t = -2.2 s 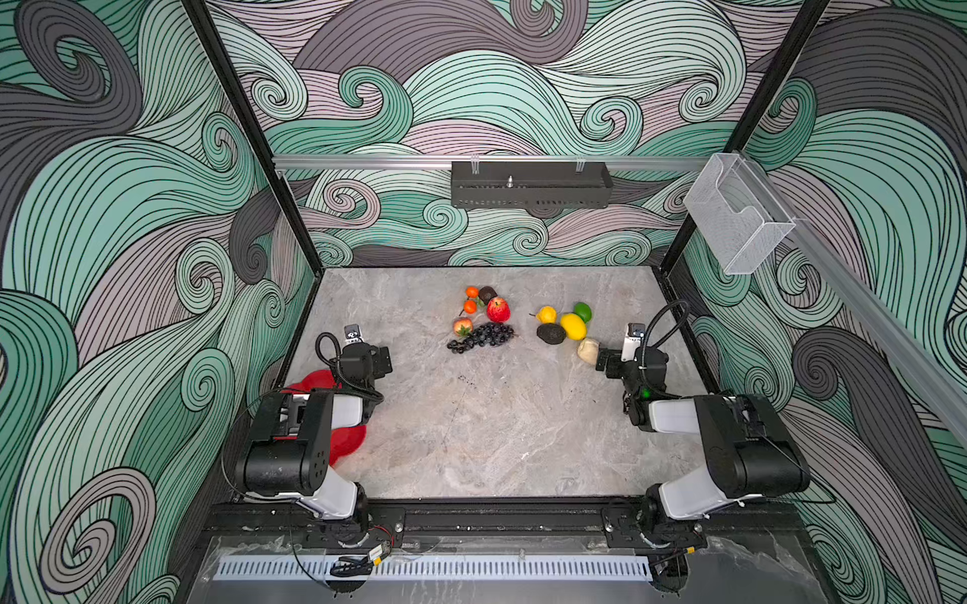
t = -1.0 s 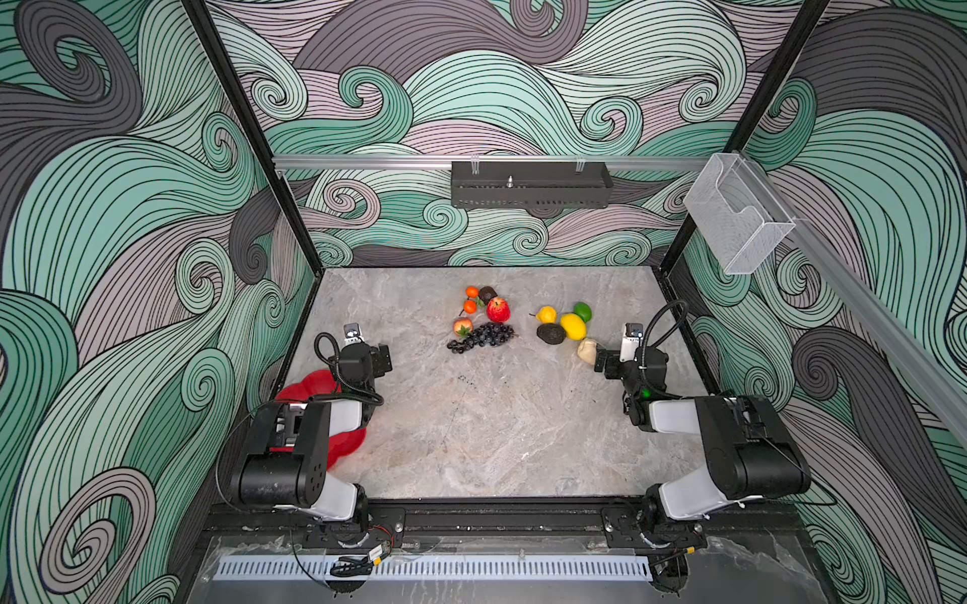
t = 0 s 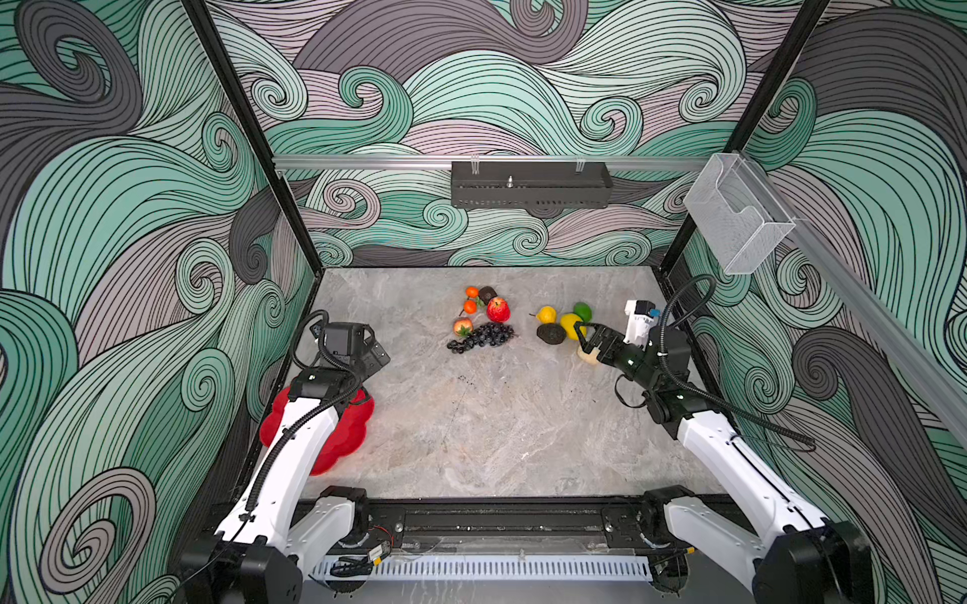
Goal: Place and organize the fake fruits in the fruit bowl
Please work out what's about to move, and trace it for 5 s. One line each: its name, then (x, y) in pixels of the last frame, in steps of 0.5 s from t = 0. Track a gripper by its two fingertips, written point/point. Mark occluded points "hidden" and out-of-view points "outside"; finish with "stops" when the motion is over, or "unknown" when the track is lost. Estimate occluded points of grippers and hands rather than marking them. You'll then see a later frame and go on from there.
red flower-shaped bowl: (316, 421) (316, 421) (319, 421) (346, 420) (404, 421) (442, 423) (441, 423) (447, 422) (475, 414) (503, 405) (507, 405)
robot's left gripper: (341, 375)/(376, 350) (334, 403)/(371, 378) (354, 414)/(389, 393) (388, 418)/(423, 403) (454, 423)/(492, 415) (480, 399)/(521, 397) (361, 395)/(398, 373) (396, 411)/(424, 386) (429, 418)/(460, 399) (458, 410)/(491, 398) (455, 409)/(490, 402)
robot's right gripper: (576, 324)/(600, 334) (558, 364)/(582, 374) (554, 364)/(579, 372) (559, 366)/(586, 375) (568, 369)/(597, 379) (575, 378)/(605, 387) (559, 405)/(583, 414) (539, 426)/(565, 434) (540, 415)/(568, 422) (547, 409)/(580, 413) (554, 393)/(588, 397)

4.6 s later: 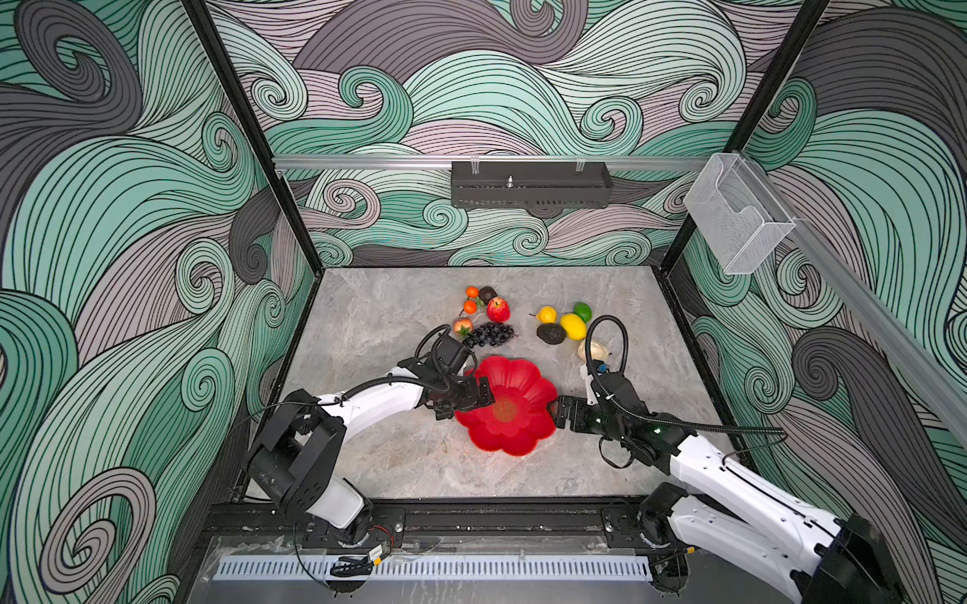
red apple: (497, 310) (497, 310) (497, 310) (497, 310) (497, 310) (497, 310) (497, 310) (497, 310) (503, 307) (516, 333) (523, 360)
robot's left gripper: (461, 412)/(494, 401) (449, 406)/(484, 399) (407, 401)/(444, 393) (388, 401)/(426, 396) (388, 396)/(426, 391) (386, 396)/(424, 391) (387, 396)/(425, 391) (388, 395)/(426, 390) (390, 395)/(428, 391) (430, 369)/(464, 377) (490, 371)/(515, 403)
robot's right gripper: (548, 406)/(581, 410) (553, 389)/(587, 393) (527, 366)/(561, 366) (526, 347)/(561, 345) (526, 322)/(560, 321) (493, 313)/(525, 308) (487, 309)/(515, 304) (491, 311)/(510, 306) (497, 308)/(514, 303) (512, 323)/(530, 318) (520, 368)/(537, 362)

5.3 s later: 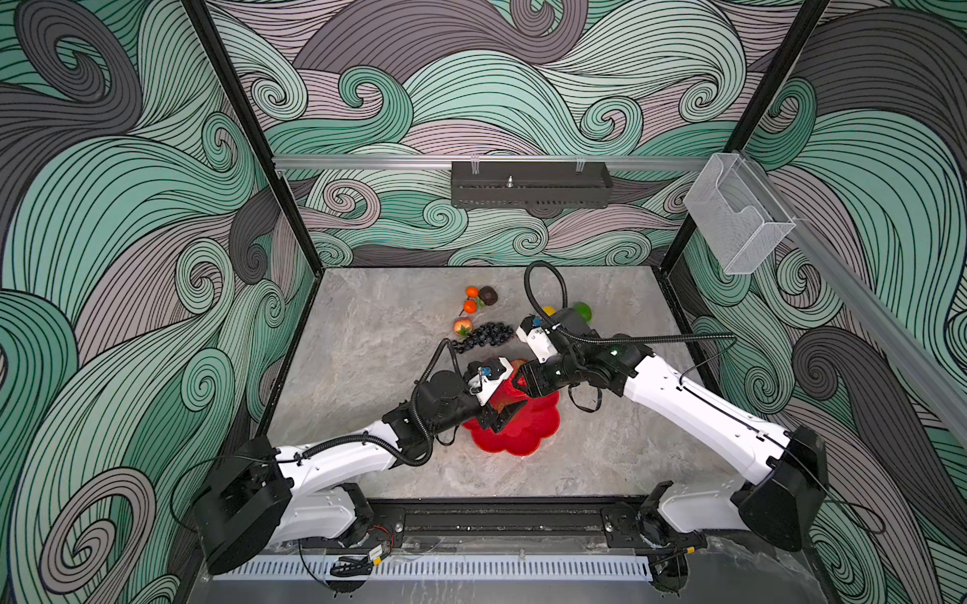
red apple: (521, 377) (518, 387) (517, 390) (519, 395) (520, 397) (523, 395) (514, 395) (501, 399) stops
robot's left gripper: (503, 369)/(525, 401) (511, 375)/(523, 393) (511, 377)/(523, 395) (517, 385)/(527, 404) (517, 387)/(527, 406) (497, 374)/(521, 412) (430, 372)/(467, 394) (412, 371)/(452, 386) (399, 369)/(442, 381) stops
robot's right gripper: (514, 384)/(531, 376) (510, 389)/(528, 381) (517, 382)/(537, 372) (519, 381)/(528, 377) (521, 381)/(523, 380) (525, 378)/(526, 378) (512, 386)/(513, 385) (499, 390)/(501, 389) (494, 394)/(504, 387) (495, 380)/(514, 368) (548, 333)/(578, 332)

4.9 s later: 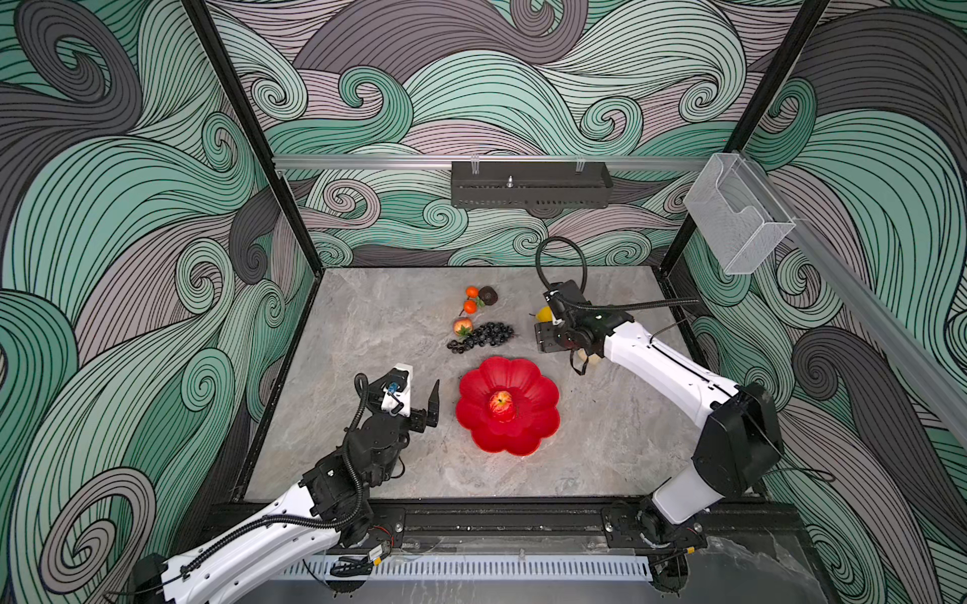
dark avocado: (551, 334) (551, 334) (551, 334) (549, 333) (547, 333) (542, 337) (526, 359) (509, 381) (495, 391) (481, 399) (479, 400)
robot's left gripper: (396, 371)/(438, 381) (396, 372)/(439, 382) (383, 372)/(427, 377) (378, 374)/(422, 377) (378, 374)/(422, 377) (379, 373)/(423, 376) (389, 373)/(430, 374) (435, 379)/(467, 374) (459, 390)/(483, 383) (471, 395)/(486, 391) (470, 394)/(484, 391)
robot's right gripper: (539, 338)/(568, 334) (541, 325)/(574, 324) (535, 332)/(567, 330) (526, 341)/(554, 336) (525, 337)/(551, 333) (530, 339)/(546, 336) (533, 334)/(550, 331) (497, 380)/(511, 372) (475, 410)/(486, 397) (469, 410)/(481, 397) (470, 414)/(489, 393)

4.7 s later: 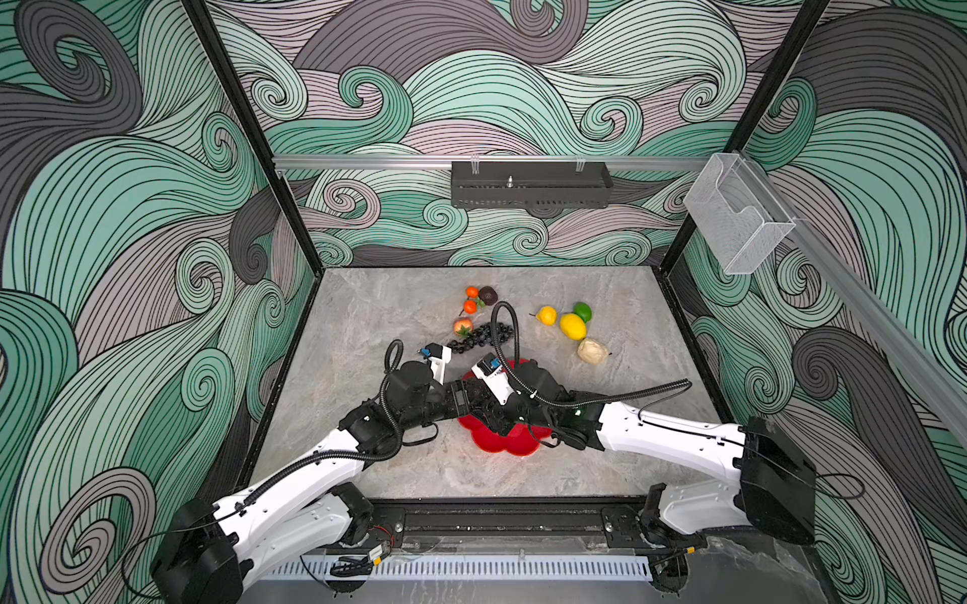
robot's left gripper: (471, 395)/(485, 391) (458, 384)/(474, 384) (467, 397)/(486, 400) (467, 405)/(485, 407) (471, 406)/(489, 407) (474, 403)/(493, 405) (476, 404)/(498, 404) (474, 403)/(498, 402) (464, 397)/(489, 397) (418, 393)/(450, 395) (396, 399)/(432, 403)
robot's right gripper: (469, 410)/(482, 396) (480, 416)/(506, 388) (534, 414)/(568, 394) (538, 410)/(574, 392) (538, 409)/(574, 392) (539, 408)/(575, 391) (539, 407)/(575, 390) (543, 405)/(580, 390) (555, 389)/(595, 381) (567, 349)/(607, 351) (568, 327)/(601, 335)

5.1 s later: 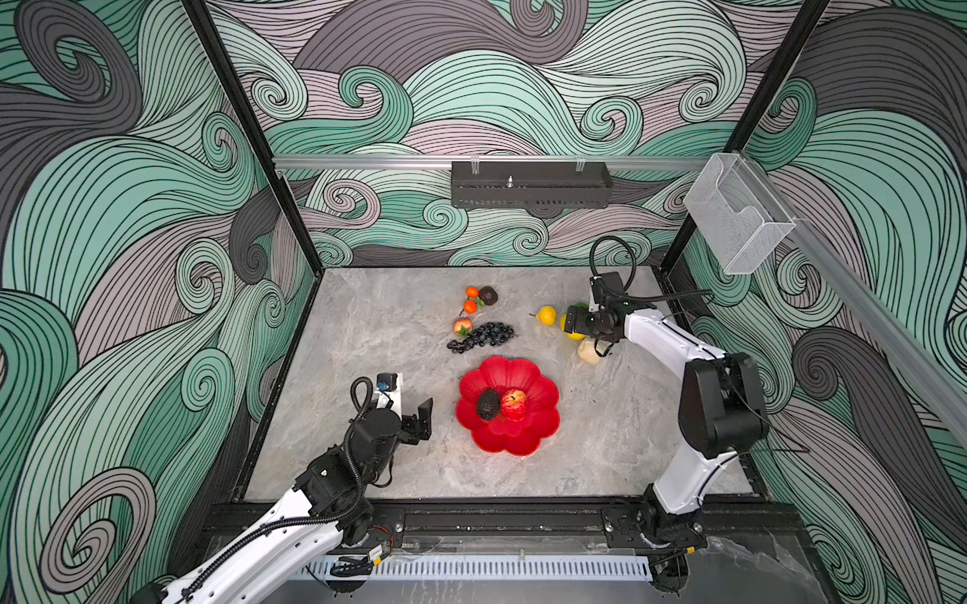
large yellow lemon: (573, 326) (573, 326) (571, 328) (572, 328) (574, 321) (565, 329) (549, 346) (538, 355) (534, 357) (529, 359) (526, 359)
robot's left gripper: (396, 397)/(432, 401) (397, 398)/(433, 403) (397, 398)/(433, 402) (397, 398)/(433, 402) (398, 398)/(434, 403) (425, 391)/(459, 401) (476, 368)/(508, 387) (503, 358)/(535, 378) (512, 355)/(543, 374) stops
robot's right gripper: (567, 323)/(599, 330) (561, 319)/(589, 323) (560, 321)/(585, 325) (558, 322)/(581, 326) (560, 322)/(581, 325) (561, 312)/(577, 322) (537, 334)/(546, 348) (536, 341)/(542, 357) (529, 346)/(533, 361) stops

